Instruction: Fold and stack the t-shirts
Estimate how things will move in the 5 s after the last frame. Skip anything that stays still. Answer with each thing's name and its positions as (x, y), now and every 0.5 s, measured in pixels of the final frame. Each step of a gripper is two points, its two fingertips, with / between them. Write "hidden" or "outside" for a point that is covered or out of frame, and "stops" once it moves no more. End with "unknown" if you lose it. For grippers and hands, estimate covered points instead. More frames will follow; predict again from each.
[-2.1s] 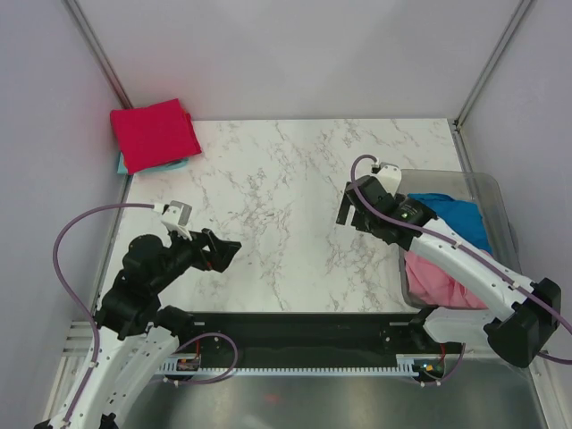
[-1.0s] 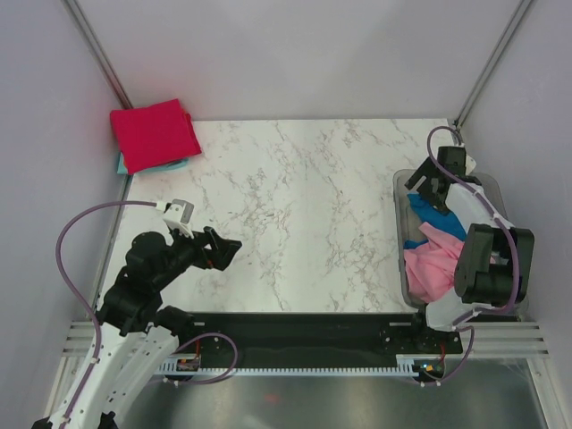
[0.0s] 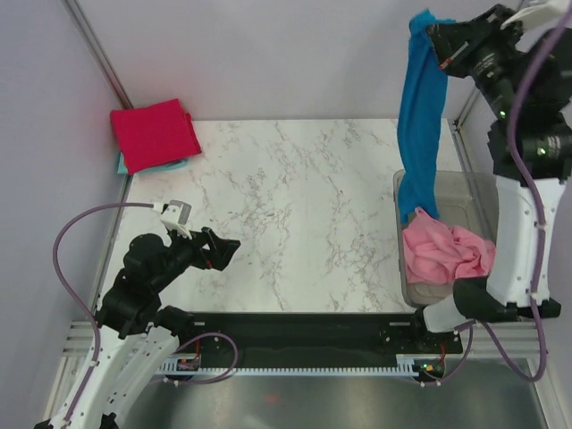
blue t-shirt: (422, 121) (344, 168) (319, 214) (319, 214) (319, 214) (317, 213) (273, 210) (172, 215) (176, 226) (177, 228) (185, 229)
robot's left gripper: (213, 234)/(238, 240) (210, 233)/(236, 239) (211, 234)/(236, 238) (240, 193)/(265, 191) (257, 168)/(275, 163) (273, 170)/(273, 170) (202, 135)/(202, 135) (217, 234)/(217, 234) (208, 237)/(208, 237) (210, 241)/(210, 241) (211, 242)/(211, 242)
robot's right gripper: (436, 26)/(436, 26) (385, 140)/(405, 150) (361, 196)/(386, 206) (306, 245)/(334, 245) (331, 250)/(359, 251) (336, 256)/(365, 257) (311, 237)/(342, 237) (264, 229)/(292, 225) (194, 168)/(216, 165) (185, 209)/(205, 204) (216, 202)/(216, 202)

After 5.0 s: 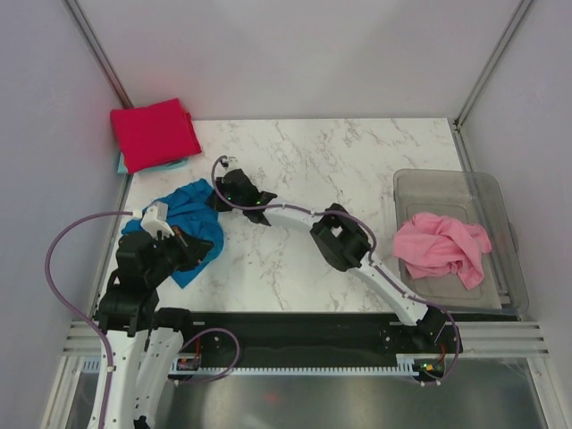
blue t-shirt: (177, 230) (275, 221) (299, 241) (299, 241) (299, 241) (299, 241) (291, 239) (273, 229) (272, 229) (270, 220) (295, 231)
robot's left gripper: (211, 242)/(211, 242) (209, 241)/(209, 241) (209, 240)/(209, 240) (213, 239)/(213, 239) (213, 239)/(213, 239) (212, 238)/(212, 238) (196, 216)/(196, 216) (114, 181)/(114, 181) (73, 175)/(73, 175) (154, 99)/(154, 99) (183, 175)/(201, 167)
robot's right gripper: (210, 201)/(210, 201) (321, 197)/(323, 197) (324, 206)/(347, 210) (291, 235)/(307, 236) (287, 237)/(297, 237) (293, 237)/(293, 237) (324, 191)/(324, 191) (428, 175)/(428, 175) (504, 160)/(504, 160) (385, 70)/(385, 70) (331, 146)/(356, 144)

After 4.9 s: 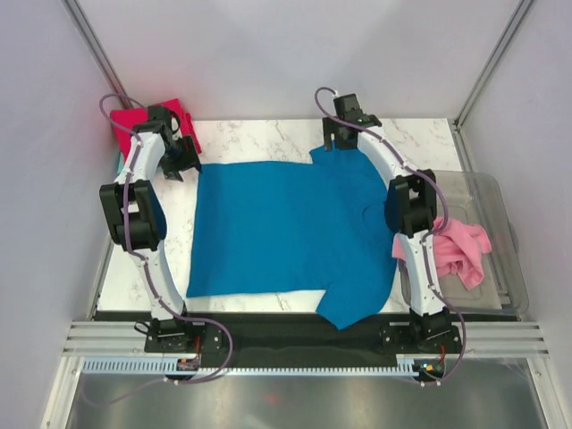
blue t-shirt: (295, 231) (295, 226) (294, 225) (291, 223) (284, 211) stops
robot's left gripper: (184, 179)/(202, 171) (196, 190)/(212, 183) (222, 194)/(236, 188) (216, 191)/(229, 183) (200, 183)/(215, 174) (182, 243)/(198, 228) (181, 272)/(192, 254) (175, 269)/(181, 257) (182, 258)/(182, 258) (183, 254)/(183, 254) (184, 253)/(184, 253)
robot's right gripper: (332, 148)/(356, 145) (331, 151)/(358, 153) (322, 184)/(346, 185) (307, 172)/(329, 174) (294, 158)/(315, 161) (310, 151)/(333, 155) (328, 227)/(351, 232) (332, 235)/(355, 240) (329, 270)/(357, 273) (339, 308)/(363, 310) (348, 305)/(351, 305)

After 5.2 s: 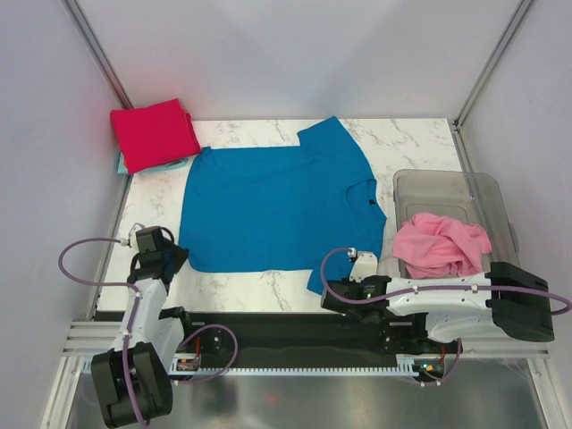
blue t-shirt: (284, 211) (283, 204) (282, 197) (282, 190) (282, 187) stops
robot's left gripper: (185, 252)/(185, 252) (188, 234)/(188, 234) (188, 221)/(188, 221) (187, 206)/(187, 206) (186, 207)/(186, 207) (185, 211)/(189, 206) (174, 202)/(186, 188) (176, 199)/(188, 186) (177, 199)/(189, 186) (179, 201)/(191, 189) (175, 224)/(185, 212)
robot's right gripper: (350, 305)/(350, 305) (335, 271)/(335, 271) (347, 219)/(347, 219) (353, 190)/(353, 190) (355, 180)/(355, 180) (340, 166)/(358, 166) (342, 175)/(366, 178) (320, 192)/(339, 198) (311, 183)/(329, 189) (288, 164)/(307, 169) (345, 223)/(369, 229)

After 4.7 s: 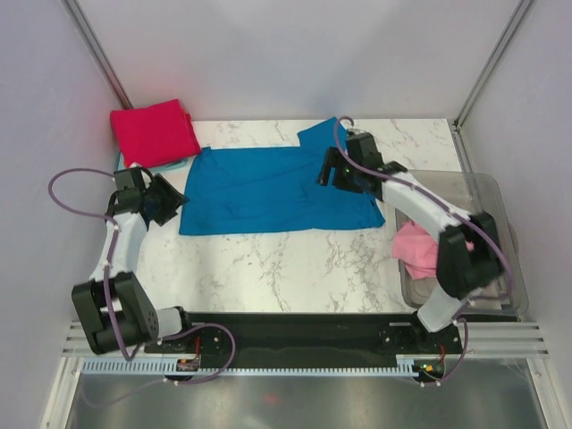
blue t-shirt: (282, 185) (282, 185) (282, 185) (282, 185) (277, 188) (280, 205) (284, 216) stops
robot's left gripper: (176, 211)/(187, 199) (181, 240)/(190, 227) (182, 242)/(190, 228) (188, 229)/(188, 229) (169, 228)/(169, 228) (163, 236)/(163, 236) (164, 250)/(171, 231) (174, 232)/(186, 217) (193, 232)/(207, 220) (193, 231)/(207, 220) (185, 224)/(199, 211)
robot's right gripper: (318, 181)/(341, 186) (357, 232)/(379, 239) (362, 222)/(379, 229) (373, 220)/(381, 223) (373, 221)/(373, 221) (378, 236)/(378, 236) (376, 243)/(393, 252) (351, 164)/(370, 169) (327, 140)/(347, 141) (327, 141)/(338, 142) (331, 143)/(331, 143)

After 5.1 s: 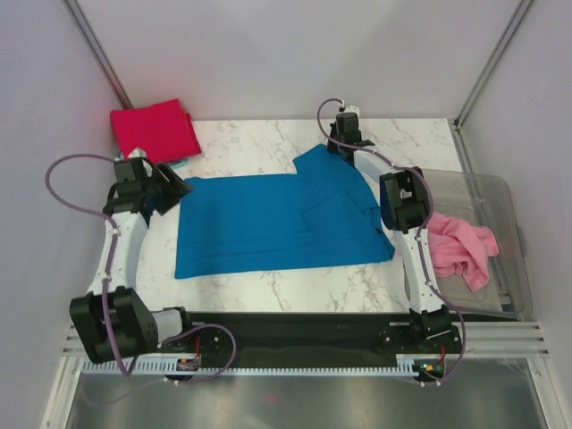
blue t-shirt: (285, 218) (285, 218) (285, 218) (285, 218) (285, 218) (285, 220) (284, 226) (284, 234) stops
robot's left gripper: (179, 200)/(191, 188) (177, 171)/(187, 163) (188, 178)/(202, 170) (185, 181)/(196, 176) (193, 179)/(193, 179) (194, 178)/(194, 178) (194, 201)/(194, 201) (191, 212)/(191, 212) (185, 215)/(185, 215) (171, 220)/(191, 213) (199, 225)/(218, 222)
robot's right gripper: (331, 146)/(331, 146) (325, 150)/(325, 150) (322, 151)/(322, 151) (321, 152)/(321, 152) (320, 152)/(320, 152) (325, 154)/(325, 154) (339, 174)/(339, 174) (354, 195)/(354, 195) (364, 211)/(364, 211) (367, 239)/(382, 243) (337, 240)/(353, 243)

